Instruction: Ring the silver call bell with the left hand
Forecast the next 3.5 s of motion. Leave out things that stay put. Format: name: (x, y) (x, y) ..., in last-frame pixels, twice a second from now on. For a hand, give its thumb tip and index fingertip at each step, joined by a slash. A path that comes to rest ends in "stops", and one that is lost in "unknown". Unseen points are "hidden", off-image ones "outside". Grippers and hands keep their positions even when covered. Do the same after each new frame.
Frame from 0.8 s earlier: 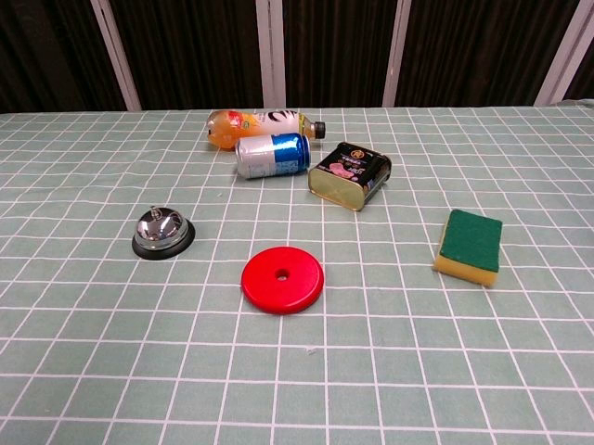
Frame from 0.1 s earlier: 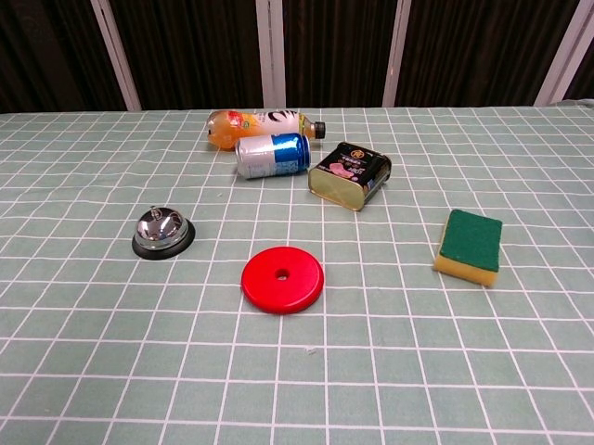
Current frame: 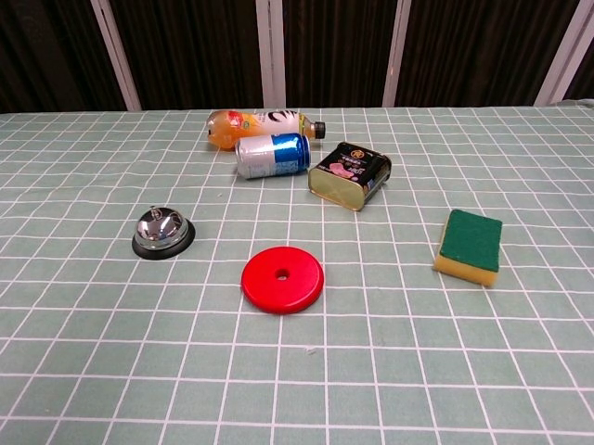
robot hand with orange fingertips: outside outside outside (96, 246)/(148, 186) (108, 260)/(159, 201) (105, 242)/(155, 166) (106, 207)/(154, 109) outside

